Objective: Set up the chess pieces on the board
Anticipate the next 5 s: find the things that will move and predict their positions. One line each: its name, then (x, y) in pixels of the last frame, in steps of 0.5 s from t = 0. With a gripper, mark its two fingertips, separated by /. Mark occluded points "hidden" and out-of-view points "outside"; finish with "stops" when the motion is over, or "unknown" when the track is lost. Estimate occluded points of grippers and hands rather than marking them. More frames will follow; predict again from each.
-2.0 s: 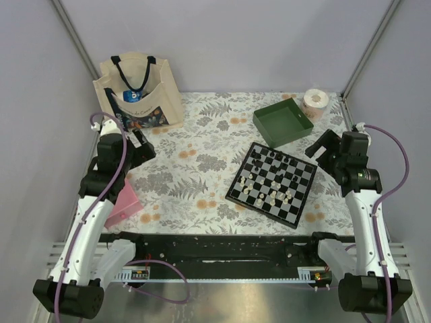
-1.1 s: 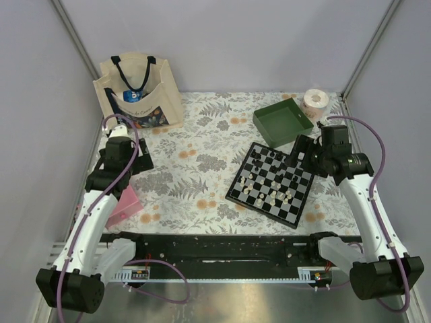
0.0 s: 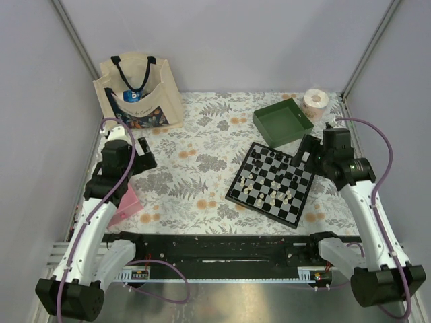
black chess piece: (295, 179) (295, 179) (295, 179) (295, 179) (295, 179) (295, 179) (295, 179) (295, 178) (298, 171) (301, 163) (303, 164)
robot's right gripper: (293, 160)/(315, 169) (287, 171)/(303, 176) (291, 169)/(304, 173) (290, 180)/(302, 185) (292, 177)/(301, 180) (293, 175)/(301, 178) (294, 175)/(300, 177) (296, 176)/(299, 177) (299, 166)/(301, 167) (301, 163)/(302, 164) (304, 161)/(305, 161)

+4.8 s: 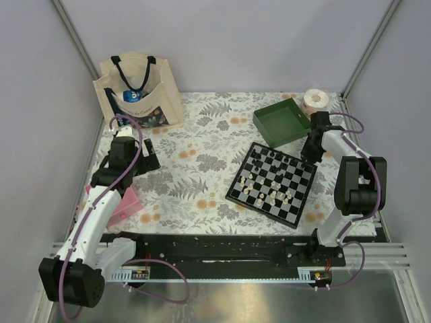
black chess pawn: (294, 185) (294, 185) (294, 185) (294, 185) (294, 185) (294, 185) (294, 185) (294, 184) (295, 181) (300, 171) (299, 171)
robot's right gripper: (304, 162)/(305, 162) (303, 160)/(304, 161) (303, 161)/(305, 162) (301, 162)/(304, 164) (302, 153)/(312, 157) (288, 186)/(297, 190) (290, 180)/(297, 183) (291, 183)/(296, 185) (295, 181)/(296, 181) (301, 166)/(302, 167) (299, 170)/(300, 170)

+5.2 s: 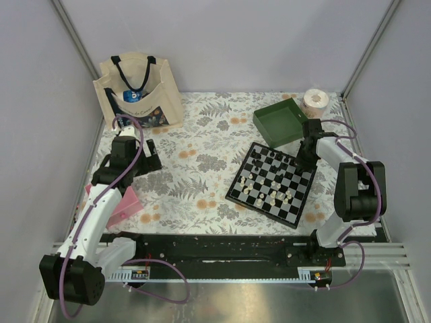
robot's right gripper: (299, 170)/(300, 171) (297, 169)/(301, 171) (297, 166)/(303, 168) (288, 171)/(294, 173) (287, 173)/(293, 175) (290, 172)/(290, 173) (291, 166)/(292, 167) (290, 168)/(293, 169) (289, 165)/(295, 167) (284, 167)/(290, 169) (281, 172)/(287, 174)

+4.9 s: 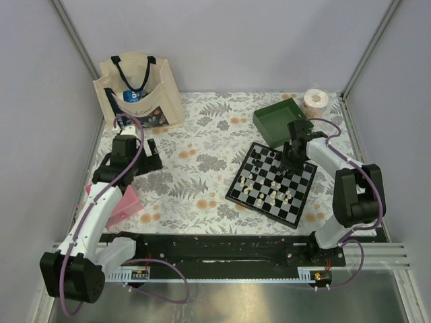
black chess pawn: (283, 174) (283, 174) (284, 174) (293, 173) (303, 172) stops
robot's right gripper: (281, 172)/(287, 173) (281, 175)/(286, 176) (284, 174)/(284, 174) (303, 174)/(303, 174) (309, 177)/(309, 177) (309, 172)/(309, 172) (305, 171)/(310, 175) (306, 157)/(315, 163) (260, 164)/(270, 166) (258, 171)/(267, 172) (258, 170)/(265, 171)

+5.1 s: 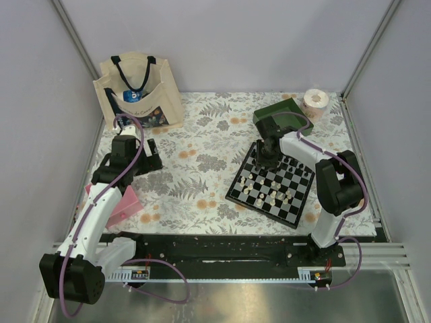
black chess piece: (263, 172) (263, 172) (263, 172) (264, 171) (280, 169) (308, 166) (312, 167) (310, 168) stops
robot's right gripper: (258, 169)/(265, 170) (259, 169)/(264, 170) (259, 169)/(263, 170) (261, 171)/(263, 171) (276, 159)/(278, 159) (316, 164)/(318, 165) (311, 167)/(313, 167) (309, 166)/(311, 167) (307, 164)/(313, 168) (305, 149)/(314, 153) (273, 160)/(281, 162)

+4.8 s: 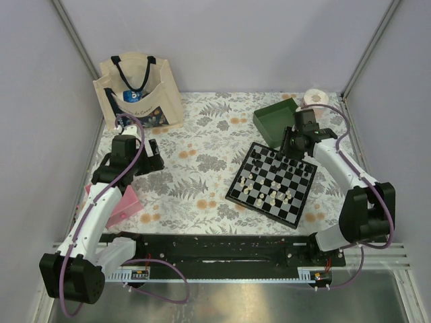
robot's right gripper: (279, 154)/(287, 157) (266, 159)/(274, 160) (256, 151)/(264, 152) (255, 154)/(264, 155) (256, 154)/(263, 154) (257, 155)/(261, 155) (258, 155)/(261, 155) (261, 153)/(264, 153) (265, 146)/(267, 146) (263, 149)/(266, 149) (260, 149)/(268, 150)

